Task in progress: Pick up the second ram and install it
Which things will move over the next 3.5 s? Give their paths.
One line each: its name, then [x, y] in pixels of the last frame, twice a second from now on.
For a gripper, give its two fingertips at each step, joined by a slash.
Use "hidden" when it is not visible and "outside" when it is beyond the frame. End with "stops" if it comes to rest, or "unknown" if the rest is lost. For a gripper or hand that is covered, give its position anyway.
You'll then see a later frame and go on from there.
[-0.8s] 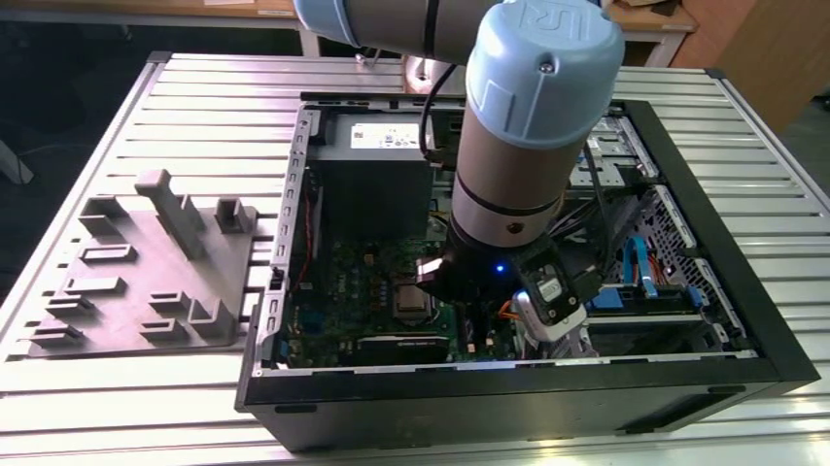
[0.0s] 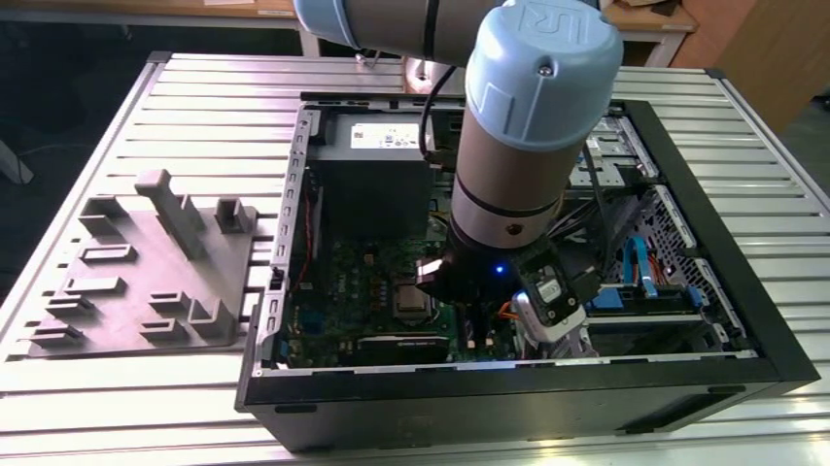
gripper: [469, 311]/[469, 311] [469, 311]/[469, 311] [470, 309]/[469, 309] [472, 304]/[471, 304] [472, 301]/[472, 301] [472, 299]/[472, 299] [471, 287]/[470, 287] [470, 282]/[470, 282]

